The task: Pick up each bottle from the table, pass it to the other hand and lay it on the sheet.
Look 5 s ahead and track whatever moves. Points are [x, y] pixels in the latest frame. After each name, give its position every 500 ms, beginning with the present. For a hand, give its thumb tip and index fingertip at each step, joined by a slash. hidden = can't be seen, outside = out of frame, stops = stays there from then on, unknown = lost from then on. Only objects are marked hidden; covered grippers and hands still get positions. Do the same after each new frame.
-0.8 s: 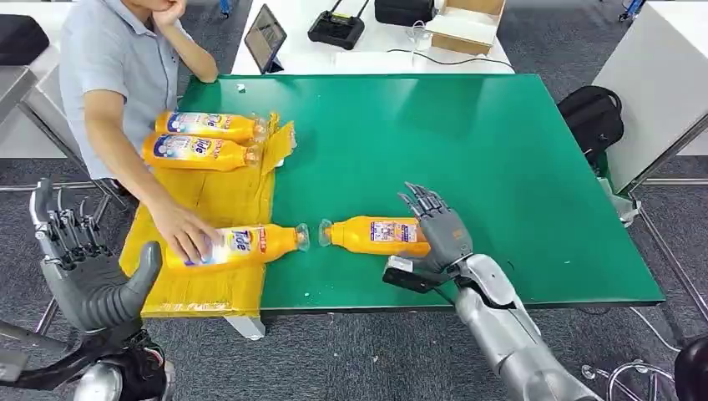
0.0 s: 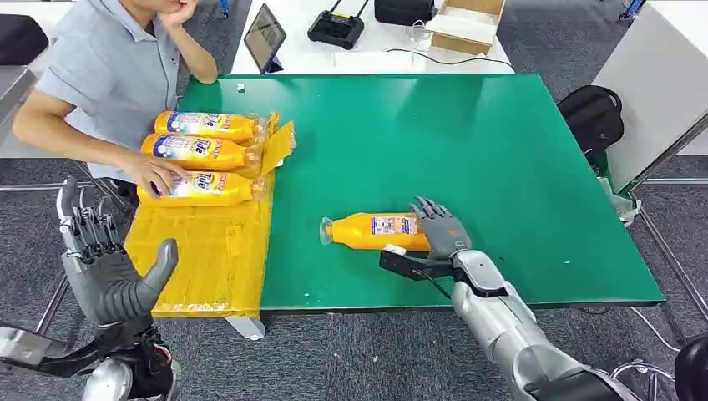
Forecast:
orange detergent bottle: [383, 231] [383, 231] [383, 227] [374, 227] [387, 194] [317, 222] [279, 238] [292, 236] [292, 239] [275, 251] [265, 256]
left robot hand: [169, 241]/[104, 200] [174, 241]/[111, 200] [180, 241]/[122, 202] [221, 254]/[196, 239] [280, 292]/[251, 266] [299, 304]/[262, 262] [314, 308]/[274, 258] [324, 299]/[287, 252] [323, 292]/[290, 243] [314, 282]/[288, 222] [305, 280]/[288, 237]
right robot hand: [403, 253]/[412, 205] [401, 251]/[409, 207] [400, 246]/[408, 209] [396, 248]/[404, 215] [396, 233]/[414, 187] [332, 264]/[346, 210] [297, 283]/[308, 224] [303, 282]/[316, 226] [302, 283]/[317, 228] [292, 297]/[304, 240] [285, 305]/[294, 243]
human hand on the left: [177, 174]/[189, 176] [172, 176]/[180, 182] [148, 223]/[146, 234] stops

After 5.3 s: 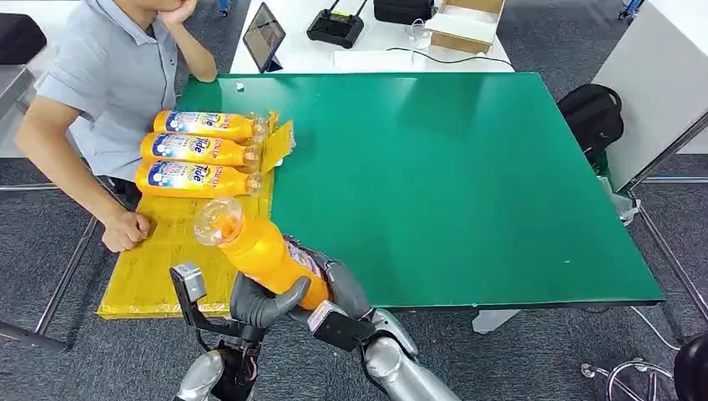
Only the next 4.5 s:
orange detergent bottle: [265, 256] [257, 249] [193, 231] [190, 229] [211, 227] [227, 225] [250, 232] [268, 236] stops
left robot hand: [305, 280]/[288, 237] [294, 271]/[273, 234] [230, 246]/[199, 225] [225, 243]/[196, 220] [233, 245]/[212, 212] [241, 247]/[225, 205] [263, 244]/[247, 205] [274, 246]/[270, 205] [233, 217]/[180, 200] [189, 248]/[136, 238]
right robot hand: [285, 305]/[293, 243] [281, 321]/[288, 246] [290, 335]/[279, 265] [293, 333]/[277, 267] [292, 334]/[274, 269] [290, 337]/[270, 274] [289, 341]/[268, 280] [288, 341]/[267, 281] [292, 341]/[273, 280] [331, 316]/[329, 251]
human hand on the left: [147, 223]/[142, 235] [147, 223]/[142, 235] [149, 223]/[143, 235] [149, 223]/[144, 235] [152, 223]/[146, 235] [154, 224]/[148, 235] [156, 224]/[149, 235] [156, 223]/[149, 235] [152, 223]/[145, 235] [143, 84]/[149, 103]
human hand on the right: [159, 12]/[178, 1] [161, 12]/[180, 1] [165, 11]/[184, 1] [162, 14]/[181, 2] [168, 18]/[185, 6] [173, 22]/[189, 9] [173, 20]/[191, 7] [173, 21]/[190, 8] [164, 13]/[180, 2] [120, 33]/[107, 33]

